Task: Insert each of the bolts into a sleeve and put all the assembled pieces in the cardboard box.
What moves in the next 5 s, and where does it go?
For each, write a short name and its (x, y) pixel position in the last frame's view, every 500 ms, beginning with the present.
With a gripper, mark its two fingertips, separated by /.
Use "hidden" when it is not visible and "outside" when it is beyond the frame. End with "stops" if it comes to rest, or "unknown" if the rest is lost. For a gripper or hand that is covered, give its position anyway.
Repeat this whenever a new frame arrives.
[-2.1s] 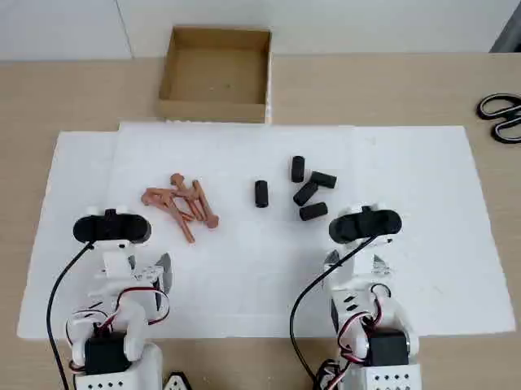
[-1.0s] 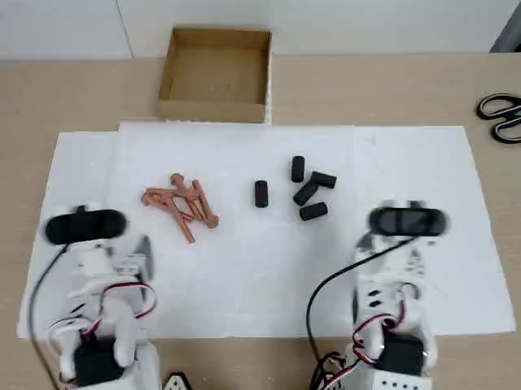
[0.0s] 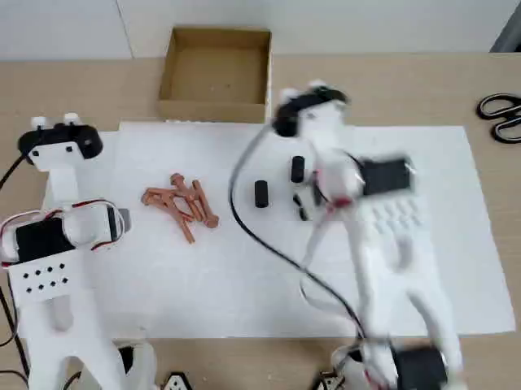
black sleeve: (261, 193) (261, 193) (261, 193) (261, 193) (261, 193) (269, 183) (282, 166) (292, 157) stops
left gripper: (91, 221)/(129, 214) (91, 221)/(130, 214) (92, 222)/(131, 216) (92, 223)/(132, 217) (92, 223)/(132, 217) (94, 224)/(133, 218) (99, 225)/(134, 221) (119, 226)/(153, 215) (148, 224)/(179, 201) (151, 220)/(180, 197) (154, 217)/(179, 194)
right gripper: (300, 197)/(334, 187) (268, 189)/(298, 179) (254, 192)/(282, 183) (248, 195)/(278, 187) (248, 198)/(274, 191) (257, 188)/(279, 182) (272, 170)/(292, 165) (283, 160)/(302, 155) stops

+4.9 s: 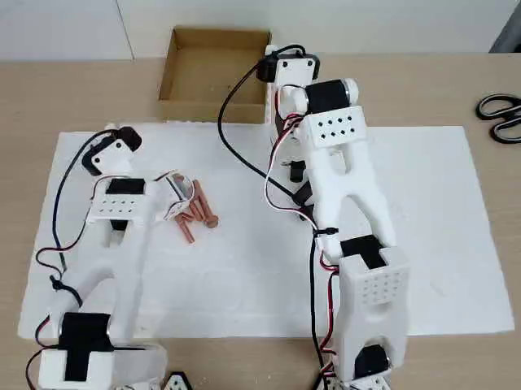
black sleeve: (296, 158) (296, 158) (296, 158) hidden hidden (333, 155) (314, 188) (308, 203) (282, 210) (280, 214) (280, 217)
copper-coloured bolt: (178, 218) (176, 220) (173, 218) (167, 198) (158, 160) (142, 117) (112, 134) (157, 114) (217, 121) (245, 140) (258, 149)
left gripper: (153, 218)/(181, 193) (157, 212)/(174, 198) (160, 204)/(169, 198) (158, 182)/(169, 178) (152, 150)/(167, 147) (137, 120)/(159, 118) (104, 139)/(125, 134) (151, 117)/(168, 113) (211, 121)/(226, 119) (239, 140)/(255, 138) (252, 149)/(267, 148)
right gripper: (287, 161)/(306, 156) (287, 161)/(306, 156) (288, 158)/(307, 153) (292, 141)/(313, 136) (305, 141)/(328, 135) (319, 162)/(346, 154) (302, 193)/(326, 186) (296, 206)/(318, 200) (271, 213)/(292, 209) (269, 217)/(291, 213) (269, 219)/(291, 215)

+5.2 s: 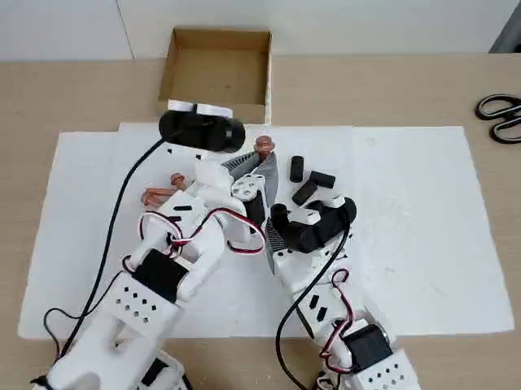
black sleeve: (280, 218) (278, 222) (277, 223) (277, 223) (277, 223) (276, 224) (275, 224) (274, 224) (274, 224) (278, 223) (310, 176)
copper-coloured bolt: (263, 153) (270, 161) (269, 165) (268, 168) (266, 171) (265, 180) (266, 193) (268, 206) (273, 216) (277, 216) (310, 168)
left gripper: (256, 153)/(272, 152) (264, 159)/(280, 159) (262, 163)/(278, 164) (261, 167)/(276, 167) (260, 170)/(275, 170) (259, 178)/(274, 179) (260, 192)/(275, 193) (260, 205)/(279, 207) (250, 209)/(287, 214) (202, 191)/(253, 193) (99, 196)/(145, 177)
right gripper: (269, 220)/(291, 216) (267, 225)/(288, 221) (266, 226)/(288, 222) (266, 226)/(287, 222) (266, 226)/(287, 222) (265, 227)/(287, 223) (265, 227)/(286, 223) (264, 227)/(286, 223) (264, 227)/(285, 223) (267, 225)/(289, 221) (298, 175)/(321, 172)

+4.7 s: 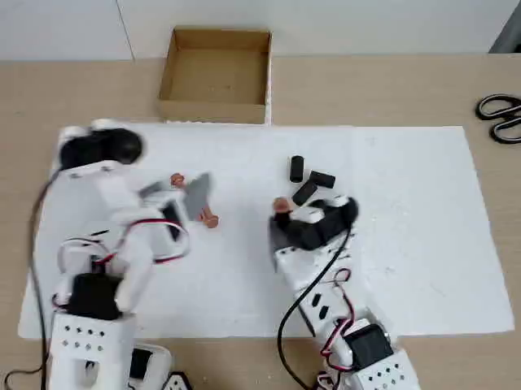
black sleeve: (282, 220) (328, 146) hidden hidden hidden (238, 92) stops
copper-coloured bolt: (282, 214) (328, 138) hidden hidden hidden (235, 85) stops
left gripper: (161, 183)/(208, 173) (57, 205)/(103, 180) (55, 205)/(103, 180) (60, 214)/(107, 190) (60, 214)/(107, 190) (71, 211)/(120, 190) (82, 208)/(131, 190) stops
right gripper: (272, 220)/(293, 217) (315, 145)/(339, 141) (256, 34)/(275, 31) (213, 56)/(232, 53) (212, 63)/(242, 56) (227, 51)/(264, 42) (263, 39)/(306, 29) (312, 98)/(358, 90) (333, 179)/(374, 176) (328, 199)/(363, 205) (321, 187)/(353, 200)

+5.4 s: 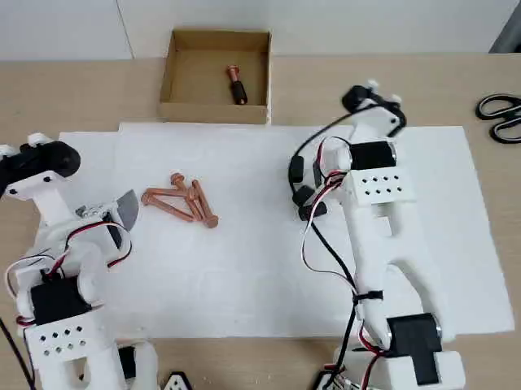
black sleeve: (313, 211) (313, 211) (313, 211) (317, 212) (323, 212) (326, 213) hidden hidden hidden (325, 232) (325, 232)
right gripper: (316, 179)/(346, 193) (302, 190)/(331, 208) (296, 201)/(321, 218) (303, 206)/(325, 221) (312, 208)/(334, 219) (315, 211)/(342, 216) (312, 221)/(343, 216) (310, 229)/(342, 220) (310, 231)/(341, 222) (310, 231)/(340, 223) (312, 231)/(337, 223)

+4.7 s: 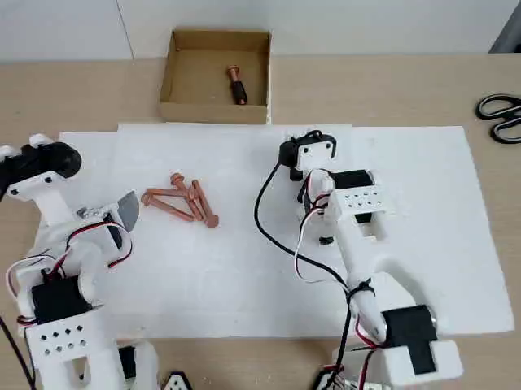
black sleeve: (325, 232) (325, 232) (325, 232) (326, 227) (328, 216) (331, 211) stops
copper-coloured bolt: (167, 208) (167, 208) (167, 208) (167, 208) (167, 208) (167, 208) (167, 208) (165, 211) (160, 215) (151, 219) (147, 221)
left gripper: (85, 208)/(133, 191) (85, 208)/(133, 191) (85, 208)/(133, 191) (90, 206)/(137, 189) (102, 202)/(147, 185) (125, 203)/(171, 183) (140, 218)/(174, 196) (143, 220)/(163, 201) (143, 216)/(157, 202) (140, 211)/(153, 205) (138, 209)/(151, 207)
right gripper: (310, 231)/(339, 223) (313, 231)/(335, 224) (315, 231)/(333, 224) (316, 226)/(333, 220) (318, 215)/(335, 208) (321, 210)/(338, 203) stops

